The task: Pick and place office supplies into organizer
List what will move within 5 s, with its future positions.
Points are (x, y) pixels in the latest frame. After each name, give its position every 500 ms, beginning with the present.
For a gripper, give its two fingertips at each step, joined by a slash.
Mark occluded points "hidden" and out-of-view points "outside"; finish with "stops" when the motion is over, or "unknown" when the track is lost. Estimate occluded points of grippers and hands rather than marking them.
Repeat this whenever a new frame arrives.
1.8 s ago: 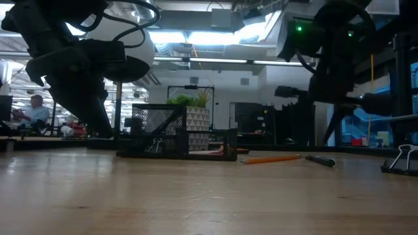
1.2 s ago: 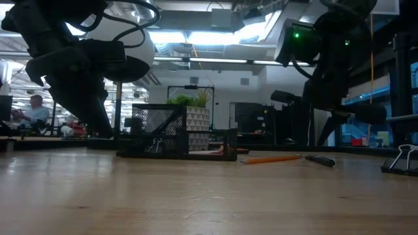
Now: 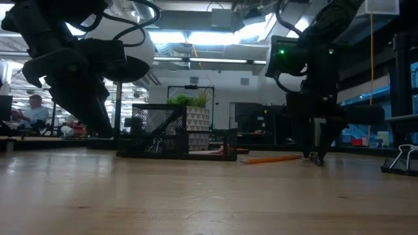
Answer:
black pen: (316, 160) (317, 160) (312, 160) (306, 159) (300, 158) (292, 157) (292, 157) (291, 157) (288, 152) (285, 145) (229, 66)
orange pencil: (271, 159) (271, 159) (271, 159) (271, 159) (269, 159) (262, 158) stops
robot's left gripper: (111, 137)/(109, 137) (111, 137)/(109, 137) (111, 137)/(109, 137) (111, 137)/(109, 137) (111, 137)/(109, 137) (111, 137)/(109, 137) (111, 137)/(109, 137) (111, 137)/(109, 137) (111, 137)/(109, 136) (111, 137)/(109, 136) (100, 141)/(96, 139)
robot's right gripper: (322, 164)/(309, 161) (320, 164)/(306, 161) (320, 164)/(307, 162) (329, 168)/(317, 167) (322, 168)/(314, 167) (320, 169)/(313, 167) (320, 169)/(314, 167) (320, 168)/(316, 167) (305, 155)/(302, 154) (304, 146)/(301, 146) (246, 70)/(244, 68)

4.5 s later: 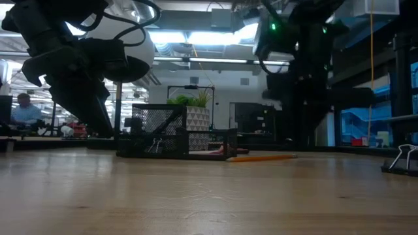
black pen: (285, 145) (229, 66) (198, 72) (191, 85) (184, 100) (182, 117) (185, 123) stops
orange pencil: (262, 158) (262, 158) (262, 158) (262, 158) (262, 158) (273, 159) (291, 161) (298, 162) stops
black mesh desk organizer: (177, 133) (177, 133) (177, 133) (177, 133) (177, 133) (182, 134) (186, 134) stops
robot's left gripper: (111, 137)/(109, 136) (100, 141)/(96, 139) (74, 144)/(70, 139) (70, 145)/(67, 139) (70, 145)/(67, 139) (70, 145)/(67, 139) (70, 145)/(66, 139) (70, 145)/(66, 139) (68, 146)/(64, 141) (60, 146)/(54, 141) (76, 144)/(73, 140)
robot's right gripper: (304, 146)/(301, 146) (246, 70)/(244, 68) (218, 64)/(216, 61) (206, 76)/(204, 73) (202, 79)/(200, 77) (201, 100)/(198, 98) (198, 101)/(194, 98) (196, 98)/(186, 84) (194, 66)/(189, 50) (248, 69)/(241, 69) (291, 94)/(277, 103)

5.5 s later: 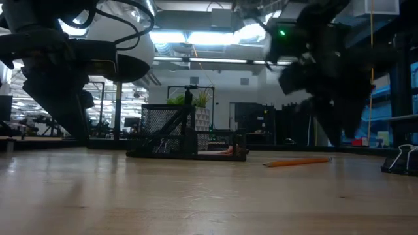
orange pencil: (298, 162) (298, 162) (298, 162) (298, 162) (298, 162) (298, 162) (298, 162) (298, 162) (297, 162) (293, 161) (283, 160)
robot's left gripper: (86, 143)/(83, 140) (89, 142)/(87, 139) (89, 142)/(87, 139) (92, 141)/(91, 138) (93, 141)/(91, 138) (100, 137)/(99, 133) stops
robot's right gripper: (352, 135)/(337, 143) (333, 146)/(319, 144) (329, 136)/(315, 135) (313, 126)/(301, 125) (327, 153)/(316, 150) (328, 153)/(316, 150) (329, 152)/(316, 150) (326, 155)/(313, 151) (323, 168)/(310, 164) (319, 172)/(308, 170) (315, 170)/(310, 169)

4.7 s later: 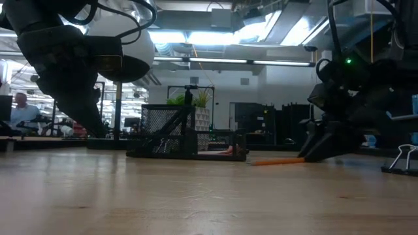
orange pencil: (291, 161) (278, 160) (268, 161) stops
robot's right gripper: (316, 171)/(308, 169) (312, 167)/(309, 167) (301, 171)/(298, 171) (297, 170)/(295, 170) (297, 166)/(290, 165) (316, 163)/(308, 163) (318, 165)/(309, 163) (317, 172)/(308, 170) (315, 176)/(307, 173) stops

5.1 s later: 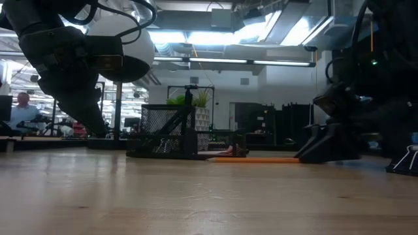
orange pencil: (266, 160) (265, 160) (264, 159) (268, 161) (261, 151) (247, 106) (226, 67) (191, 87) (171, 118) (171, 120) (177, 119)
robot's left gripper: (104, 136)/(103, 132) (104, 136)/(103, 132) (90, 138)/(88, 134) (89, 139)/(86, 134) (80, 141)/(76, 136) (70, 142)/(65, 136) (67, 144)/(62, 139) (65, 145)/(61, 140) (60, 148)/(56, 144) (62, 148)/(57, 144) (59, 148)/(54, 144)
robot's right gripper: (311, 176)/(305, 175) (307, 176)/(306, 176) (306, 173)/(305, 172) (310, 166)/(309, 166) (304, 145)/(303, 146) (298, 110)/(296, 111) (261, 42)/(260, 42) (217, 65)/(216, 65) (201, 89)/(201, 88) (199, 89)/(196, 86) (229, 68)/(223, 66)

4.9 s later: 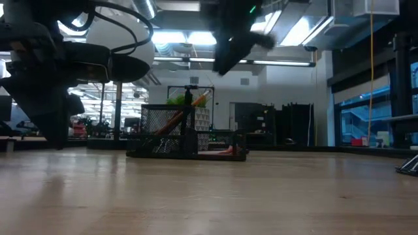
black binder clip: (413, 164) (413, 164) (413, 164) (413, 164) (412, 164) (412, 164) (411, 162) (349, 122) (241, 60) (181, 84) (167, 123)
robot's right gripper: (220, 75)/(215, 72) (300, 32)/(294, 40) (409, 90)/(408, 99) outside outside outside outside (389, 114)/(389, 114) (254, 50)/(254, 50) (191, 71)/(191, 71) (174, 118)/(174, 118)

